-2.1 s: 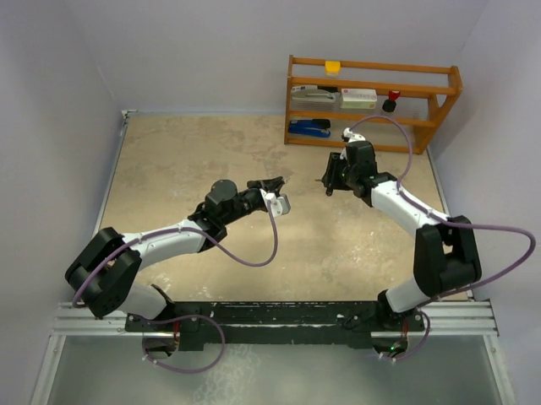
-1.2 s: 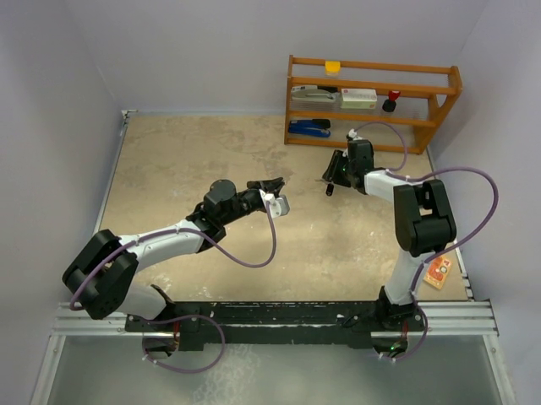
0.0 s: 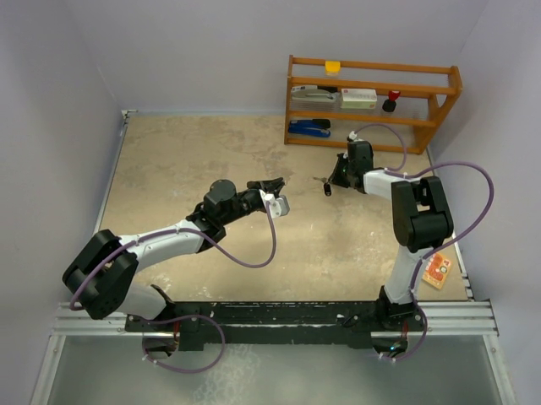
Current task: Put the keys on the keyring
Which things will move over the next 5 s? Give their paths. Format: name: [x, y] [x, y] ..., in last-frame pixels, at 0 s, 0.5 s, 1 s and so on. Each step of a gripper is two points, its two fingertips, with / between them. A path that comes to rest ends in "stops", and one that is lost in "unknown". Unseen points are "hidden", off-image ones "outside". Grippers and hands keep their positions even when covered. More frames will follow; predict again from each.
key with black tag: [325, 186] [329, 187] [326, 179] [324, 172] [316, 170] [312, 175] [315, 172] [312, 172] [309, 173] [305, 174] [305, 174]
large metal keyring: [276, 181] [274, 182] [278, 179] [282, 175] [285, 172] [287, 167] [286, 163] stops
robot's left gripper: [284, 180]/[285, 182] [283, 180]/[284, 182] [283, 180]/[283, 182] [290, 172]/[290, 173] [293, 171]/[294, 173] [297, 164]/[297, 165] [298, 154]/[298, 156] [301, 157]/[301, 158] stops
robot's right gripper: [330, 179]/[331, 180] [335, 178]/[335, 178] [341, 159]/[341, 159] [337, 153]/[337, 153] [313, 157]/[313, 157] [318, 164]/[318, 164] [321, 159]/[321, 159] [319, 155]/[319, 155] [312, 164]/[312, 164] [308, 166]/[308, 166] [307, 163]/[307, 163]

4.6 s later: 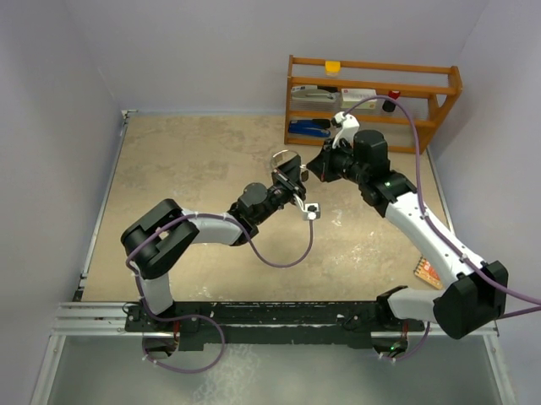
key with black tag: [304, 174] [305, 175] [305, 175] [306, 175] [305, 175] [305, 175] [306, 175] [306, 174] hidden [342, 219] [342, 219]
robot's right gripper: [308, 164]/[308, 164] [307, 163]/[307, 163] [306, 165]/[306, 165] [308, 161]/[308, 161] [307, 165]/[307, 165] [309, 164]/[309, 164] [310, 164]/[310, 164] [310, 162]/[310, 162] [309, 162]/[309, 162] [310, 158]/[310, 158] [323, 175]/[333, 174]

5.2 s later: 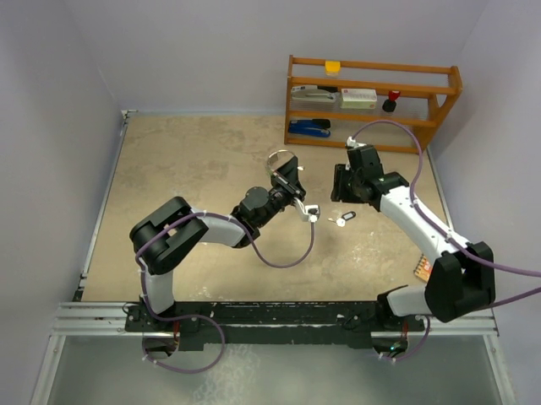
key with black tag: [342, 219] [342, 219] [342, 219] [341, 219] [340, 219] [340, 219] [339, 211] [334, 185] [320, 175] [314, 171] [314, 173]
robot's right gripper: [332, 196]/[345, 197] [331, 213]/[344, 214] [330, 217]/[342, 217] [334, 215]/[344, 216] [335, 215]/[344, 216] [338, 217]/[341, 217] [342, 213]/[342, 213] [341, 181]/[341, 181] [322, 167]/[322, 167] [315, 163]/[315, 163] [316, 169]/[316, 169]

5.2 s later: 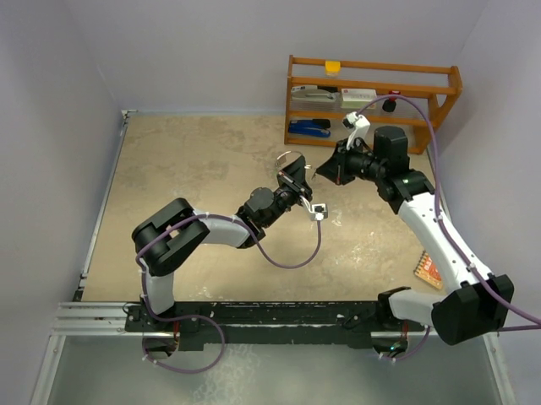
key with black tag: [314, 175] [315, 176] [309, 173] [310, 174] [312, 175] [313, 177] [313, 177] [311, 172] [311, 165] [305, 155] [297, 143]
large metal keyring: [290, 164] [290, 163] [291, 163] [293, 164] [293, 164] [293, 164] [293, 164] [293, 163] [294, 159] [293, 151] [289, 142]
robot's left gripper: [306, 159]/[306, 159] [306, 158]/[306, 159] [307, 160]/[308, 160] [309, 160]/[309, 161] [309, 161]/[309, 161] [310, 162]/[310, 163] [309, 162]/[309, 163] [309, 158]/[309, 159] [310, 154]/[310, 155] [310, 150]/[311, 151] [292, 124]/[294, 126]
robot's right gripper: [318, 169]/[318, 169] [316, 172]/[316, 172] [310, 170]/[310, 170] [311, 165]/[311, 165] [312, 164]/[312, 164] [317, 167]/[317, 167] [319, 169]/[319, 169] [317, 166]/[330, 165] [319, 161]/[328, 158] stops

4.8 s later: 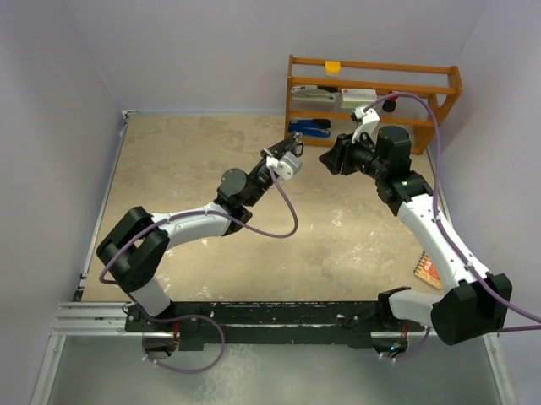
key with black tag: [299, 149] [296, 140] [299, 140] [299, 138] [300, 137] [301, 137] [300, 135] [301, 134] [301, 137] [303, 146] [302, 160]
large metal keyring: [291, 145] [289, 140] [293, 140] [294, 138] [296, 138] [297, 137] [296, 136] [297, 136] [302, 136] [316, 137] [318, 145]
key with green tag: hidden [282, 164] [285, 166] [286, 166] [289, 166] [286, 162] [285, 164] [287, 165] [294, 166] [311, 164] [317, 167]
robot's left gripper: [298, 133]/[299, 134] [298, 124]/[300, 126] [301, 126]/[302, 127] [300, 121]/[301, 122] [302, 122]/[303, 124] [304, 123]/[305, 124] [302, 120]/[303, 121] [305, 121]/[306, 123] [291, 111]/[304, 119] [234, 121]/[251, 118] [232, 134]/[249, 130]
robot's right gripper: [321, 157]/[330, 153] [313, 152]/[321, 148] [306, 142]/[314, 138] [303, 140]/[310, 135] [303, 138]/[309, 134] [299, 133]/[299, 133] [305, 128]/[305, 128] [302, 129]/[305, 127] [305, 127]/[305, 127] [326, 134]/[326, 134] [323, 140]/[323, 140]

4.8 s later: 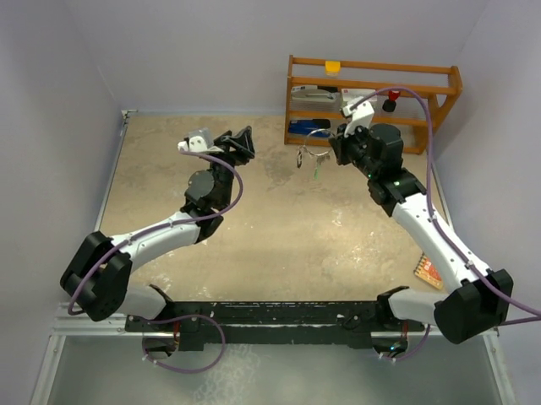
key with black tag: [299, 159] [307, 163] [308, 176] hidden hidden [322, 178] [311, 185] [305, 191] stops
large metal keyring: [318, 143] [317, 151] [316, 159] hidden hidden [323, 166] [315, 172] [311, 180] [312, 189] stops
key with green tag: [318, 167] [314, 166] [308, 179] hidden hidden [317, 185] [304, 194] [295, 200] stops
robot's left gripper: [231, 129]/[248, 126] [234, 138]/[252, 135] [235, 139]/[253, 136] [235, 139]/[253, 136] [231, 138]/[251, 132] [227, 140]/[247, 134] [223, 144]/[244, 137] [222, 145]/[242, 138] [221, 145]/[242, 138] [217, 138]/[239, 129] [208, 136]/[232, 124]
robot's right gripper: [330, 139]/[330, 139] [331, 145]/[331, 145] [337, 143]/[337, 143] [344, 147]/[344, 147] [343, 140]/[343, 140] [327, 161]/[327, 161] [303, 185]/[303, 185] [327, 178]/[327, 178] [340, 177]/[342, 177] [339, 159]/[361, 160] [339, 157]/[362, 161]

